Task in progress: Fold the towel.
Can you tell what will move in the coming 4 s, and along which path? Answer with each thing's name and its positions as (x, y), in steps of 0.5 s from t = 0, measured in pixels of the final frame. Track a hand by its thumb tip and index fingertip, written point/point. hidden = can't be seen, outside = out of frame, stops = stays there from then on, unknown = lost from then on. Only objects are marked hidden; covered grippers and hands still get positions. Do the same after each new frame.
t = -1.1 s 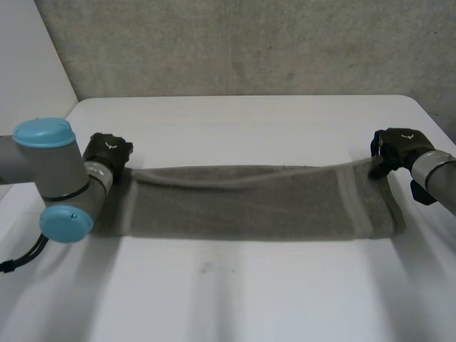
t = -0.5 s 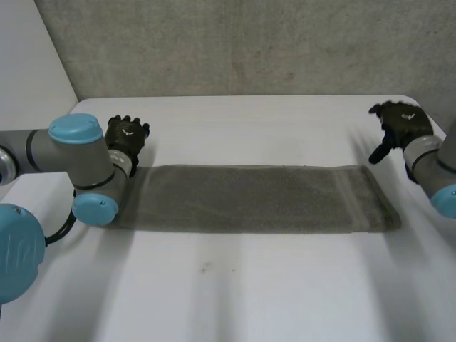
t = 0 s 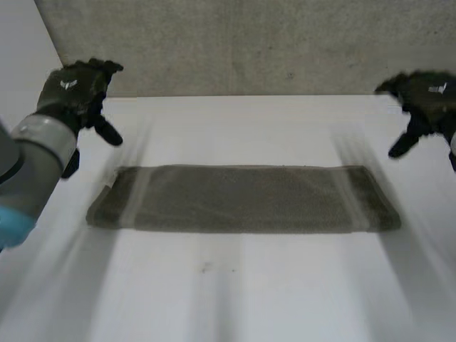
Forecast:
gray towel: (244, 199) (244, 199) (245, 199) (261, 201) (300, 209) (271, 209) (247, 209) (231, 209) (218, 209)
left robot hand: (118, 142)/(121, 68) (119, 187)/(125, 116) (121, 224)/(129, 154) (121, 226)/(129, 155) (121, 220)/(129, 148) (134, 210)/(145, 139) (139, 205)/(149, 133) (131, 205)/(136, 132) (124, 205)/(125, 132)
right robot hand: (392, 155)/(375, 91) (390, 189)/(378, 151) (390, 216)/(382, 200) (407, 206)/(400, 190) (428, 171)/(418, 149) (326, 199)/(302, 153) (249, 221)/(218, 172) (210, 237)/(185, 214) (178, 249)/(158, 247)

